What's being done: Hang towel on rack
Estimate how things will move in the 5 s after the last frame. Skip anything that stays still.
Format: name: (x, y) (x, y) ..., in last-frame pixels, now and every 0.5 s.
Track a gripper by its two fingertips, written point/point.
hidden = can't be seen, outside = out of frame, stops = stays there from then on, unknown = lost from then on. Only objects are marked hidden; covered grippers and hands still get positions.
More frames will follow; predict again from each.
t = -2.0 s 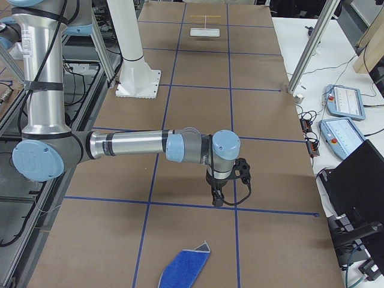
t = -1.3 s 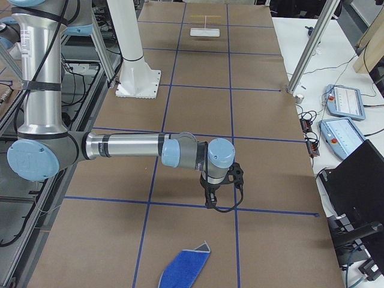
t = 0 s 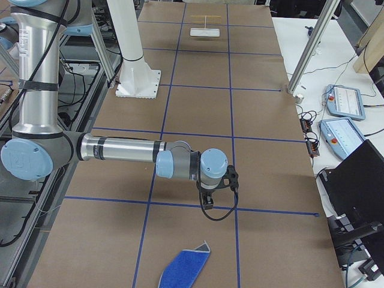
robot's right gripper: (202, 182)/(206, 204) (198, 197)/(203, 218) (198, 215)/(204, 238) (201, 237)/(207, 262) (194, 254)/(197, 280) (199, 254)/(203, 281) (208, 239)/(217, 262) (206, 236)/(217, 254) (203, 237)/(215, 254) (201, 241)/(213, 258) (200, 245)/(211, 260)

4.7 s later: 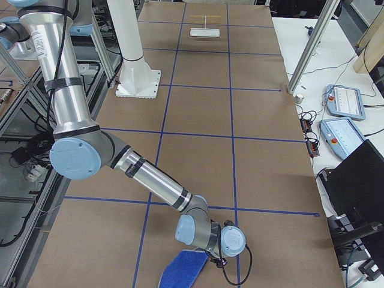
blue towel: (184, 270) (184, 270) (183, 270) (183, 271) (190, 269) (216, 259) (222, 197) (225, 131) (225, 100) (223, 88) (223, 77)
robot's left gripper: outside outside outside outside outside outside outside (228, 7)/(232, 7) (230, 13)/(235, 12) (228, 20)/(237, 19) (222, 30)/(234, 28)
robot's right gripper: (201, 243)/(212, 259) (201, 245)/(211, 259) (200, 247)/(210, 259) (202, 253)/(205, 258) (215, 251)/(216, 252) (239, 211)/(240, 212) (244, 154)/(245, 154) (235, 103)/(235, 103) (230, 76)/(230, 76) (226, 62)/(226, 62) (227, 53)/(227, 53)

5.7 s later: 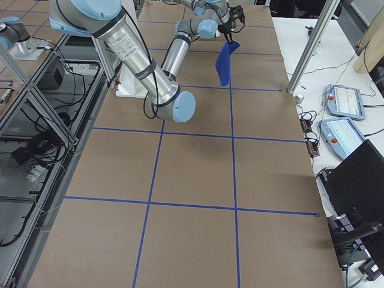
blue towel: (224, 62) (226, 57) (225, 55) (223, 55) (221, 55) (220, 54) (220, 53) (220, 52) (224, 50) (228, 49) (230, 43)
robot's left gripper: (216, 40)/(230, 38) (215, 43)/(229, 40) (216, 42)/(230, 40) (218, 41)/(232, 38) (217, 42)/(231, 39) (215, 43)/(230, 40) (215, 44)/(228, 42) (219, 45)/(224, 44) (221, 44)/(221, 44) (225, 44)/(225, 44) (228, 37)/(228, 37)
robot's right gripper: (230, 44)/(230, 44) (231, 38)/(231, 38) (229, 36)/(229, 36) (226, 37)/(226, 37) (225, 35)/(225, 35) (224, 34)/(224, 34) (222, 31)/(223, 31) (223, 30)/(224, 30) (225, 31)/(225, 32) (223, 36)/(229, 43) (226, 54)/(233, 65)

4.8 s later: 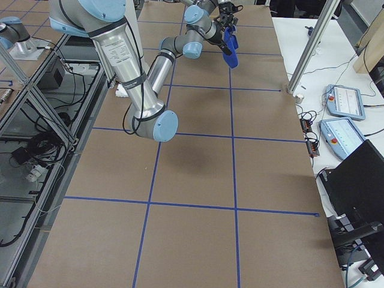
blue towel: (230, 47) (228, 37) (226, 27) (224, 17) (218, 15) (212, 15) (209, 15) (209, 15) (209, 16) (209, 17) (208, 19)
robot's left gripper: (229, 40)/(229, 39) (225, 31)/(225, 31) (224, 15)/(224, 15) (222, 11)/(222, 11) (213, 11)/(213, 11) (207, 8)/(207, 8) (205, 9)/(205, 8) stops
robot's right gripper: (223, 44)/(230, 54) (230, 73)/(236, 83) (236, 95)/(241, 107) (237, 103)/(241, 114) (239, 104)/(243, 116) (242, 109)/(246, 121) stops

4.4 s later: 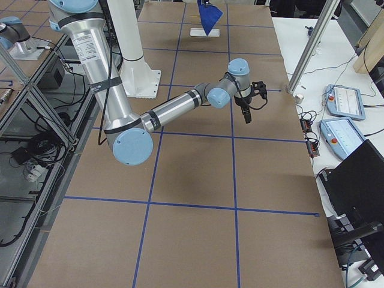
robot's left gripper: (205, 11)/(205, 11) (204, 11)/(205, 10) (205, 9)/(207, 8) (211, 4)/(213, 5) outside/(216, 3) outside/(218, 3) outside/(220, 2) outside/(217, 2) stops
robot's right gripper: (244, 109)/(248, 123) (243, 110)/(248, 123) (243, 110)/(248, 123) (245, 110)/(249, 124) (243, 131)/(248, 147) (229, 155)/(235, 172) (222, 163)/(227, 181) (225, 159)/(231, 177) (234, 146)/(240, 164) (239, 135)/(244, 152) (238, 135)/(243, 151)

